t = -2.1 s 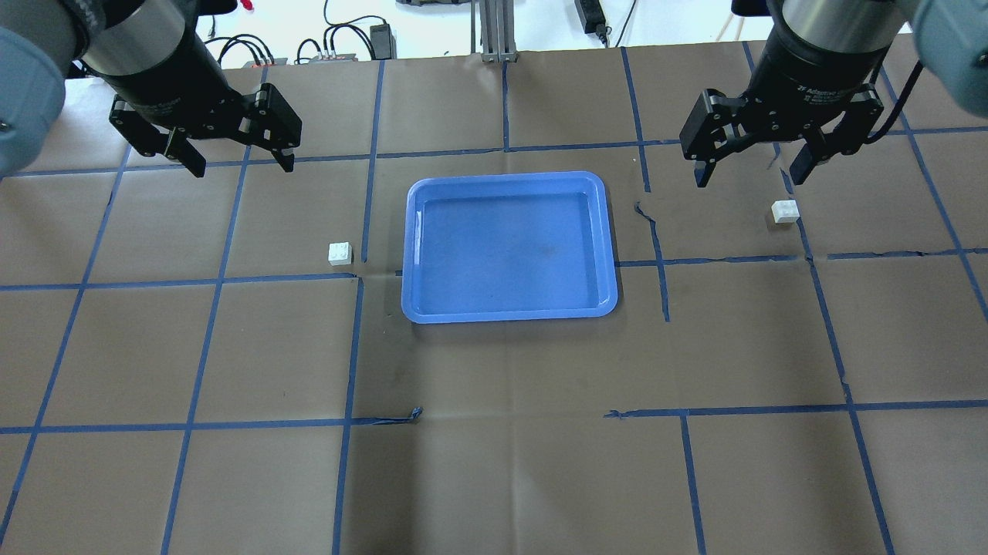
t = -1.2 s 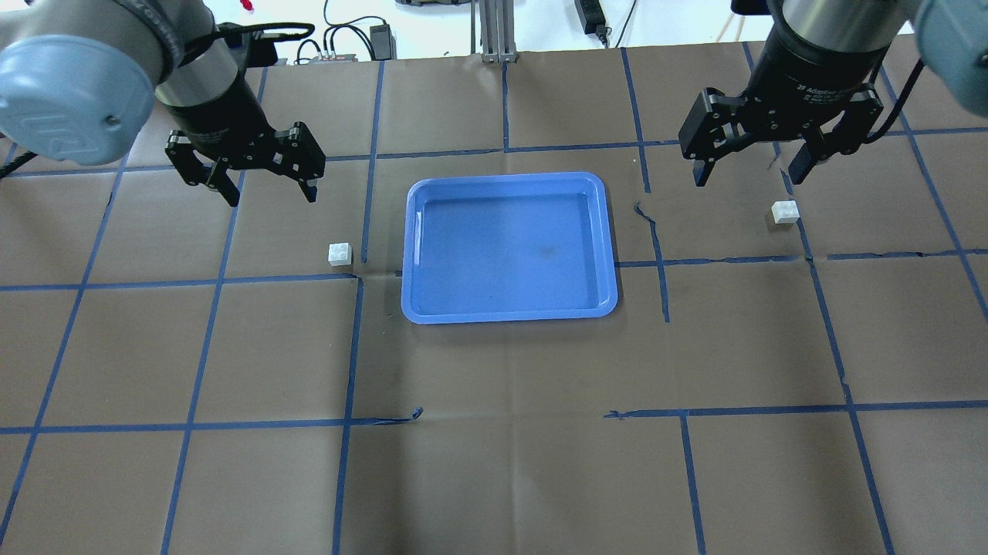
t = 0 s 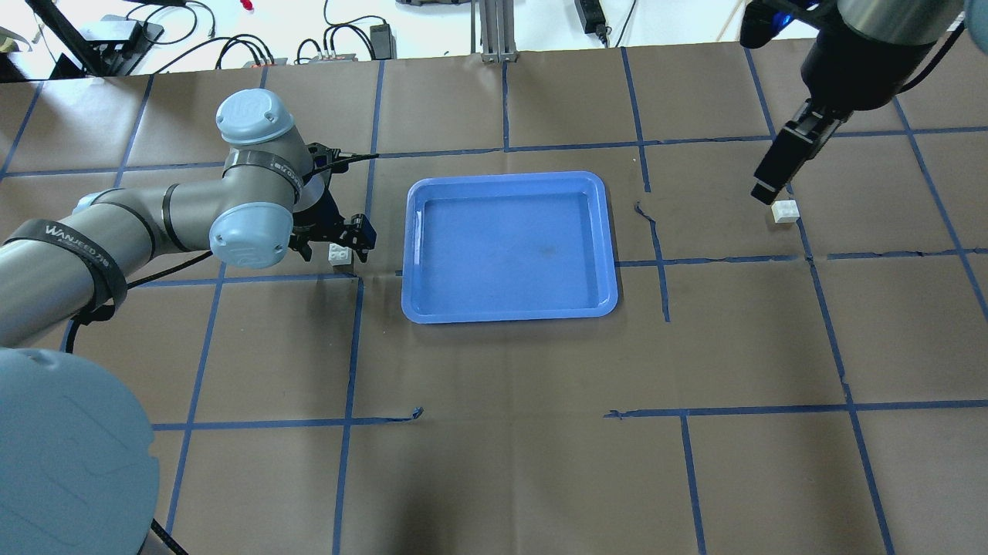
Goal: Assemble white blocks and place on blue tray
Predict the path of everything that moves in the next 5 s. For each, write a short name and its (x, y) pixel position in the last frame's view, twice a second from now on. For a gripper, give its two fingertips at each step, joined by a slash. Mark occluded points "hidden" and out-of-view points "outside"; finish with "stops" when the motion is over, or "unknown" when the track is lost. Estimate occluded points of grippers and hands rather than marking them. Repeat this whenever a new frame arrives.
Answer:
white block: (340, 253) (340, 253) (340, 253) hidden hidden hidden hidden hidden hidden hidden (496, 268)
white block: (784, 211) (784, 211) (784, 211) (784, 211) (784, 211) (784, 211) (784, 211) (785, 210) (786, 207) (786, 195) (759, 181)
robot's left gripper: (308, 251)/(359, 251) (317, 248)/(357, 248) (328, 237)/(347, 239) (382, 211)/(400, 219) (457, 223)/(465, 241) (472, 233)/(474, 252) (482, 244)/(484, 262) (494, 254)/(495, 274) (494, 232)/(498, 279) (486, 200)/(492, 258) (447, 193)/(456, 258)
robot's right gripper: (760, 197)/(804, 152) (854, 190)/(851, 133) (899, 177)/(879, 121) (856, 189)/(839, 139) (822, 210)/(804, 164) (810, 224)/(795, 179) (805, 230)/(790, 186) (800, 228)/(789, 193) (796, 221)/(789, 200) (800, 203)/(795, 186) (779, 184)/(773, 166)

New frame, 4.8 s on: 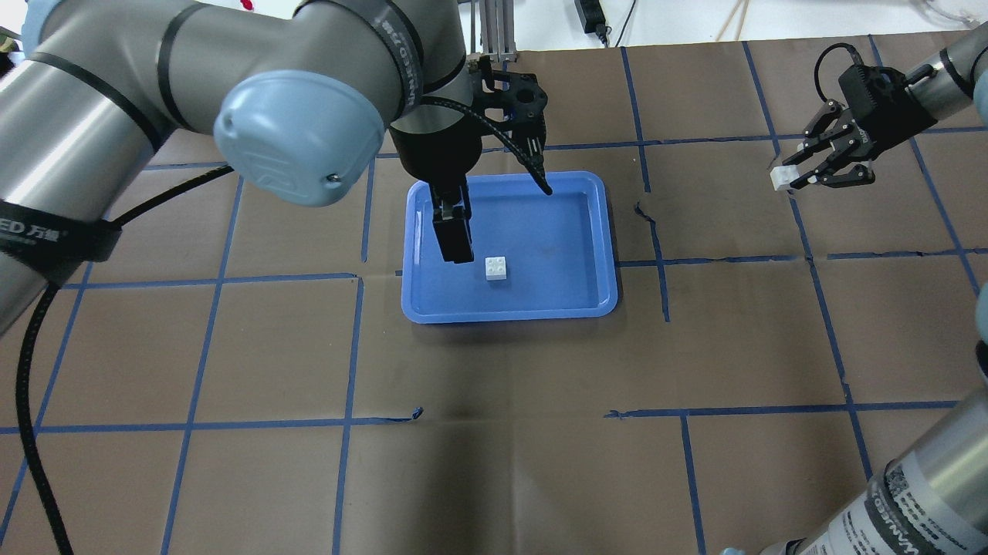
white block: (783, 177) (710, 188) (630, 211) (551, 235) (525, 249) (517, 265) stops
robot's left gripper: (460, 192)/(467, 255) (424, 202)/(440, 267) (333, 192)/(391, 232) (239, 175)/(323, 181) (224, 181)/(311, 176) (222, 184)/(309, 178) (213, 179)/(301, 172) (203, 179)/(290, 170) stops
robot's right gripper: (794, 186)/(788, 168) (718, 195)/(711, 177) (619, 216)/(615, 198) (553, 242)/(552, 223) (527, 259)/(527, 240) (521, 273)/(520, 255) (520, 276)/(520, 257) (520, 276)/(520, 257) (522, 284)/(522, 245) (529, 276)/(536, 230) (564, 272)/(582, 229)

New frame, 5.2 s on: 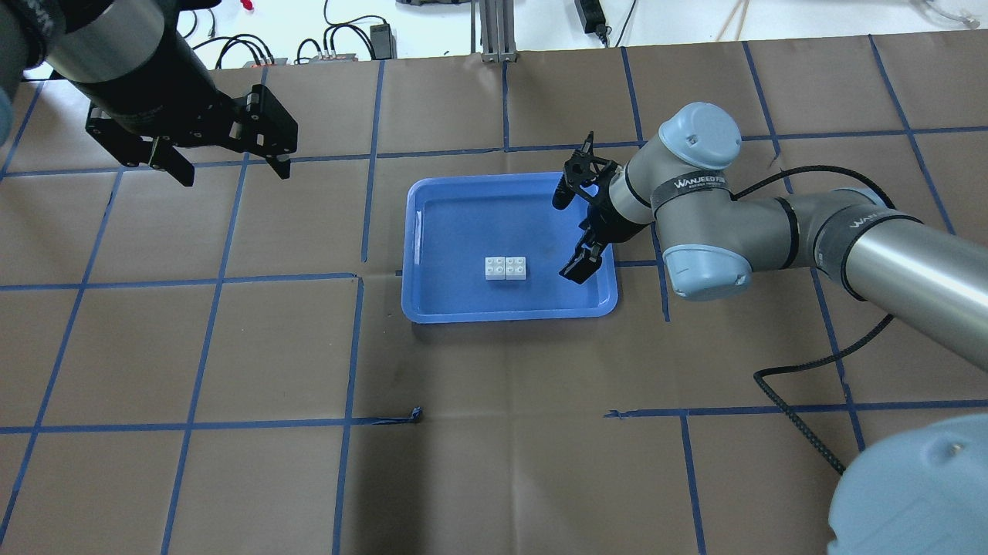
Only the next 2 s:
robot's right gripper: (583, 273)/(606, 232) (644, 259)/(689, 230) (683, 237)/(753, 227) (681, 222)/(762, 218) (682, 207)/(765, 203)

